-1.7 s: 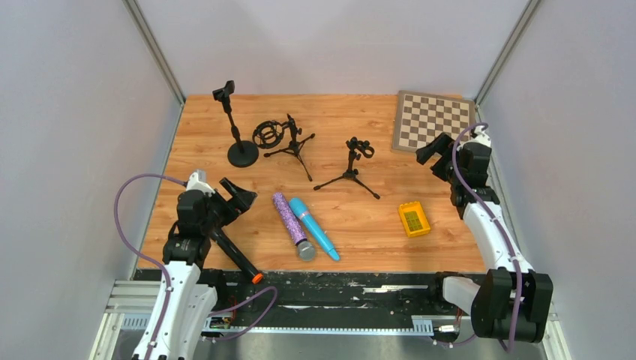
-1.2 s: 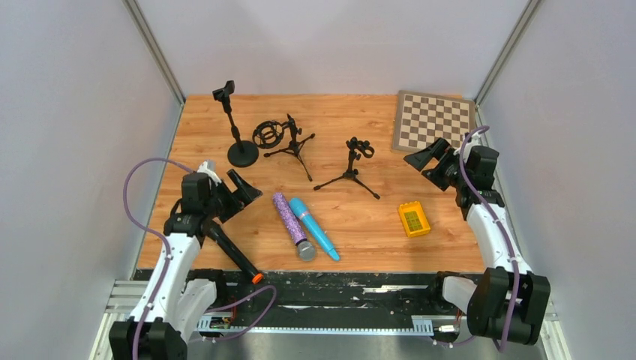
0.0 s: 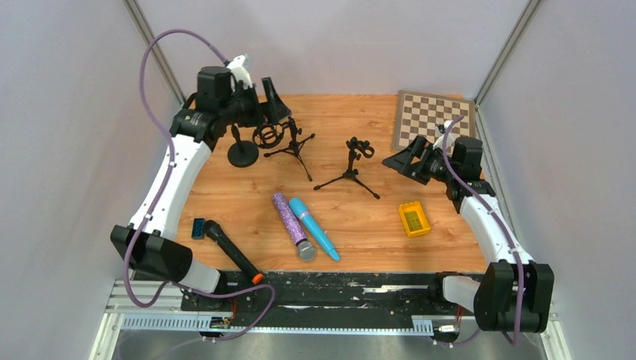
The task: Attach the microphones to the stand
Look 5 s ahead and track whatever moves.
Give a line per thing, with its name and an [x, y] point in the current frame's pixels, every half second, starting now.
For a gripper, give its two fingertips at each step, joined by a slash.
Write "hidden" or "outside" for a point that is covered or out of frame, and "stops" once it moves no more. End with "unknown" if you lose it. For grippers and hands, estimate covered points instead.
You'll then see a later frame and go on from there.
black tripod stand with clip: [351, 169] [351, 169] [351, 169] [351, 169] [350, 169] [350, 170] [349, 174] [349, 179] stops
robot's left gripper: [266, 116]/[291, 112] [257, 141]/[286, 143] [259, 137]/[288, 139] [259, 137]/[288, 140] [257, 136]/[286, 139] [256, 137]/[285, 140] [256, 137]/[286, 141] stops
robot's right gripper: [383, 160]/[398, 169] [371, 157]/[384, 165] [359, 149]/[364, 161] [359, 145]/[358, 149] [359, 146]/[358, 149] [357, 150]/[356, 153] [357, 156]/[356, 159] [357, 156]/[357, 159] [356, 159]/[357, 165] [356, 153]/[360, 166] [367, 144]/[386, 151]

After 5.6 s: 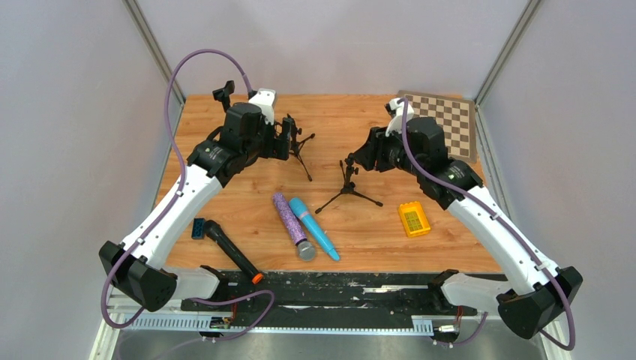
black tripod stand with clip: [350, 183] [350, 183] [352, 182] [356, 181] [361, 181] stops
robot's left gripper: [260, 138]/[290, 144] [261, 138]/[291, 144] [262, 139]/[291, 145] [262, 138]/[291, 145] [262, 139]/[292, 145] [262, 139]/[292, 146] [260, 139]/[290, 146] [255, 137]/[286, 144] [245, 134]/[276, 140] [232, 132]/[265, 137] [228, 131]/[262, 136]
robot's right gripper: [356, 154]/[366, 151] [354, 164]/[364, 161] [352, 169]/[362, 167] [365, 167]/[378, 165] [365, 167]/[381, 163] [366, 169]/[383, 166] [352, 189]/[379, 180] [327, 206]/[350, 190] [311, 211]/[329, 197] [303, 220]/[314, 210] [304, 223]/[310, 217]

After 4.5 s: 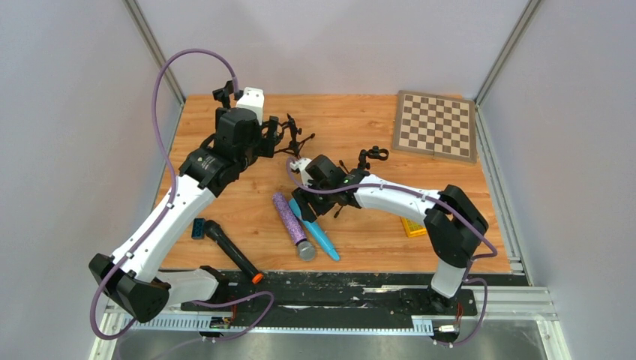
blue microphone: [314, 228] [312, 229] [313, 226] [315, 223] [317, 217] [322, 203] [338, 185] [364, 168] [376, 158] [382, 145] [388, 132]
robot's left gripper: [234, 132]/[267, 137] [228, 132]/[261, 136] [229, 131]/[263, 136] [230, 131]/[263, 136] [229, 132]/[263, 137] [227, 132]/[261, 136] [234, 132]/[267, 138] [271, 146]/[299, 156] [294, 162]/[319, 171] [299, 165]/[323, 173] [312, 135]/[335, 144]
robot's right gripper: [304, 217]/[316, 207] [305, 223]/[311, 217] [305, 228]/[315, 218] [308, 225]/[314, 219] [308, 219]/[315, 212] [313, 204]/[321, 198] [323, 188]/[331, 183] [355, 166]/[363, 161] [366, 163]/[374, 156] [371, 150]/[378, 141] [379, 132]/[386, 124]

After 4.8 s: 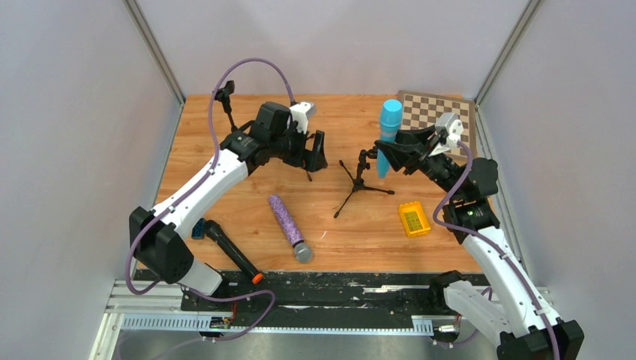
blue microphone: [388, 136] [390, 125] [393, 114] [394, 110] [392, 114] [389, 118] [387, 120] [387, 123] [390, 125] stops
robot's left gripper: [304, 156]/[327, 164] [322, 119]/[345, 127] [331, 150]/[351, 155] [335, 149]/[353, 153] [335, 150]/[353, 154] [335, 150]/[353, 154] [334, 150]/[353, 154] [334, 150]/[352, 154] [334, 150]/[352, 154] [338, 150]/[354, 153] [352, 157]/[364, 159]
robot's right gripper: [377, 138]/[385, 130] [380, 126]/[387, 119] [382, 115]/[390, 108] [384, 109]/[393, 102] [382, 114]/[391, 108] [382, 116]/[391, 110] [377, 122]/[386, 115] [379, 124]/[388, 118] stops

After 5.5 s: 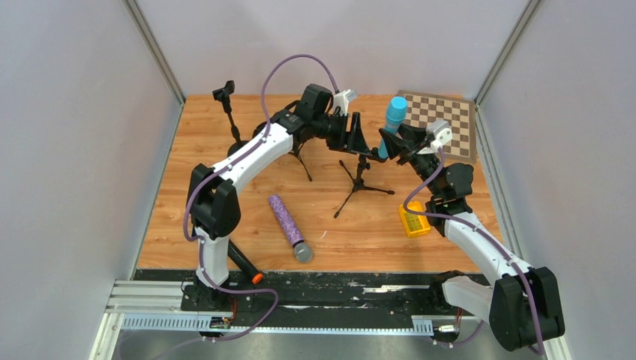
robot's right gripper: [381, 127]/[391, 121] [382, 128]/[392, 122] [385, 130]/[395, 125] [388, 134]/[397, 129] [386, 130]/[395, 125] [386, 132]/[395, 127] [385, 130]/[394, 126] [385, 130]/[395, 126] [387, 134]/[396, 129] [386, 133]/[395, 129] [371, 151]/[389, 142]

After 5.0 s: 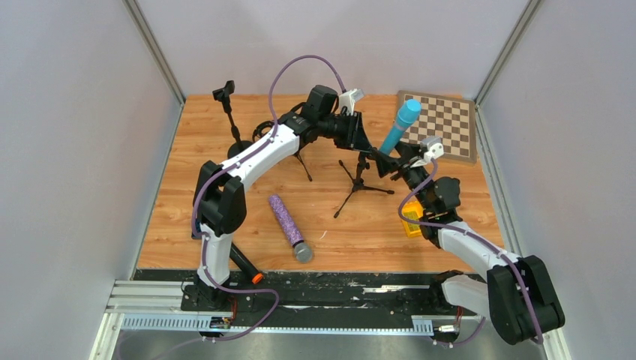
blue microphone: [401, 125] [400, 128] [398, 131] [396, 133] [396, 133] [396, 133] [397, 132] [396, 132] [395, 133] [393, 135] [389, 143]
black tripod stand with clip: [363, 180] [363, 180] [360, 182] [358, 184] [358, 184] [358, 184] [358, 184] [354, 188] [350, 193] [347, 197] [348, 205]
robot's left gripper: [368, 150]/[372, 150] [365, 150]/[373, 150] [348, 152]/[366, 156] [341, 137]/[355, 151] [342, 150]/[350, 172] [353, 154]/[356, 178] [363, 152]/[364, 169] [364, 156]/[365, 168] [361, 160]/[362, 171] [356, 165]/[359, 176] [354, 173]/[357, 185]
robot's right gripper: [373, 147]/[390, 139] [369, 156]/[393, 144] [372, 167]/[397, 156] [374, 184]/[398, 172] [373, 191]/[396, 180] [374, 193]/[397, 181] [374, 193]/[397, 182] [373, 193]/[396, 182] [368, 194]/[390, 182] [349, 203]/[369, 187] [341, 202]/[355, 192]

